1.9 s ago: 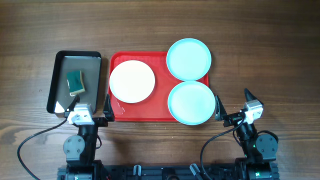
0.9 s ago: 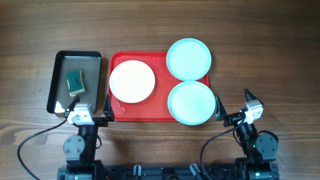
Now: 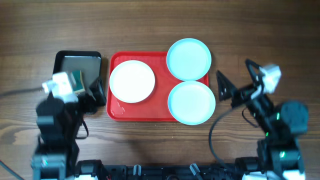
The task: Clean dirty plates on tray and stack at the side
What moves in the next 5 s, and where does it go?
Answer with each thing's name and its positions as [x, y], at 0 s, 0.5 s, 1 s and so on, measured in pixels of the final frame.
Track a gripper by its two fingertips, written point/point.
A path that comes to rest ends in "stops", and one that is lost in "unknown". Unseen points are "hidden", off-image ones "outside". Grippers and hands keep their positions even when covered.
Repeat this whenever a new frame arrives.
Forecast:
robot's left gripper: [71, 84]/[99, 78] [85, 71]/[110, 62] [74, 78]/[97, 64] [56, 82]/[77, 64] [60, 83]/[81, 66] [58, 82]/[78, 66] [68, 77]/[69, 75] [70, 85]/[79, 80] [74, 84]/[80, 82] [75, 82]/[79, 81] [77, 83]/[77, 83]
robot's right gripper: [218, 70]/[244, 59] [203, 42]/[224, 42] [160, 59]/[174, 60] [155, 74]/[163, 74] [152, 76]/[158, 76] [153, 78]/[153, 78] stops

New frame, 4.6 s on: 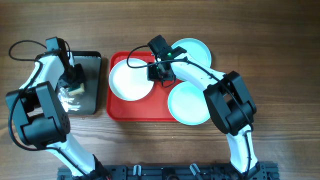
green and yellow sponge: [75, 83] [76, 84] [77, 84] [77, 85] [77, 85] [81, 83] [101, 74] [118, 70] [127, 78] [127, 79] [137, 77]
robot's left gripper: [74, 84]/[82, 81] [77, 84]/[77, 84] [74, 84]/[80, 82] [74, 83]/[79, 81] [77, 84]/[80, 83] [79, 85]/[79, 85] [83, 68]/[83, 68] [120, 69]/[120, 69] [134, 81]/[134, 81] [117, 72]/[117, 72] [142, 77]/[142, 77]

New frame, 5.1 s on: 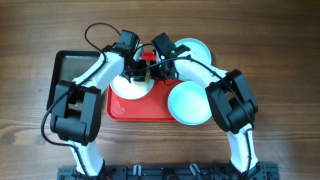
white plate: [132, 78] [131, 80] [133, 80] [133, 79] [134, 77] [134, 76] [131, 78] [130, 78] [137, 76] [144, 63] [154, 52]
green and yellow sponge: [141, 76] [123, 78] [135, 82] [138, 78] [140, 75] [142, 73] [143, 76] [129, 72] [105, 65] stops
robot's left gripper: [141, 73]/[141, 73] [119, 76]/[119, 76] [138, 81]/[138, 81] [127, 73]/[127, 73] [149, 84]/[149, 84] [132, 69]/[132, 69] [127, 88]/[127, 88] [136, 67]/[136, 67] [101, 60]/[101, 60] [106, 60]/[106, 60] [106, 60]/[106, 60]
robot's right gripper: [153, 77]/[153, 77] [153, 77]/[153, 77] [153, 77]/[154, 77] [153, 77]/[153, 77] [153, 77]/[153, 77] [153, 76]/[153, 76] [152, 78]/[152, 78] [152, 77]/[152, 77] [160, 76]/[160, 76] [167, 62]/[167, 62] [169, 55]/[170, 55]

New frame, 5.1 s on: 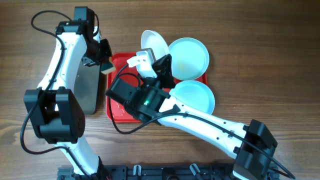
white plate: [156, 50] [142, 78] [135, 87] [133, 85] [134, 73] [135, 73] [135, 73] [135, 73] [135, 74] stops
green and yellow sponge: [107, 66] [107, 66] [108, 66] [110, 66] [118, 67] [125, 76] [129, 73] [128, 78] [132, 82] [138, 84] [138, 85]
robot's left gripper: [106, 60]/[106, 60] [106, 60]/[106, 60] [107, 60]/[107, 60] [107, 60]/[107, 60] [121, 65]/[121, 65] [122, 78]/[122, 78] [117, 62]/[117, 62] [126, 77]/[126, 77] [131, 74]/[131, 74] [128, 79]/[128, 79] [140, 74]/[141, 74]
robot's right gripper: [169, 55]/[169, 55] [163, 67]/[163, 67] [146, 72]/[157, 70] [150, 74]/[151, 74] [157, 74]/[157, 74] stops

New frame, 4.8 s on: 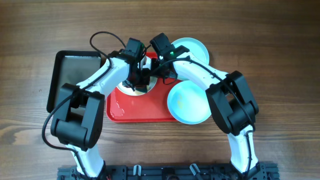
white plate: [135, 75] [135, 76] [135, 76] [134, 76] [148, 65] [154, 64] [156, 67] [174, 66] [238, 62] [238, 79] [238, 79]
green and yellow sponge: [141, 85] [133, 84] [134, 84] [117, 64] [111, 61] [111, 62] [111, 62] [111, 62] [111, 62] [112, 62] [114, 62]
robot's left gripper: [145, 84]/[145, 84] [123, 70]/[123, 70] [139, 84]/[139, 84] [117, 56]/[117, 56] [108, 55]/[109, 55] [108, 55]/[108, 55] [108, 55]/[108, 55] [108, 56]/[108, 55] [108, 56]/[108, 56] [108, 56]/[108, 56] [113, 56]/[113, 56]
robot's right gripper: [157, 73]/[157, 73] [157, 73]/[157, 73] [156, 73]/[156, 73] [155, 74]/[155, 74] [170, 56]/[170, 56] [170, 52]/[170, 51] [167, 57]/[168, 57] [195, 56]/[195, 56] [265, 75]/[265, 75] [253, 93]/[256, 96] [222, 84]/[233, 88]

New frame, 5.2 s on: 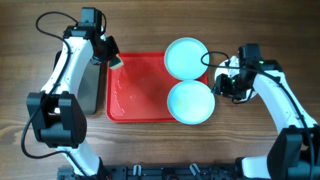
green and yellow sponge: [115, 62] [115, 62] [115, 62] [112, 62] [111, 62] [113, 68] [124, 77] [128, 81] [130, 84] [137, 79] [132, 77]
light blue plate: [191, 102] [190, 100] [168, 90] [144, 88] [142, 89] [134, 80] [132, 78] [132, 78] [132, 79] [134, 76] [132, 78]
robot's left gripper: [113, 56]/[113, 56] [113, 56]/[113, 56] [113, 56]/[113, 56] [109, 56]/[109, 56] [108, 55]/[108, 55] [108, 62]/[108, 62] [126, 77]/[126, 77] [132, 77]/[132, 77] [123, 85]/[123, 85] [139, 77]/[139, 77] [125, 73]/[125, 73]
robot's right gripper: [212, 91]/[223, 95] [213, 102]/[213, 102] [192, 97]/[192, 97] [166, 91]/[167, 91] [160, 87]/[165, 87] [155, 80]/[155, 80] [153, 79]/[154, 79] [153, 79]/[153, 79] [152, 80]/[152, 80] [155, 77]/[155, 77] [153, 78]/[153, 78]

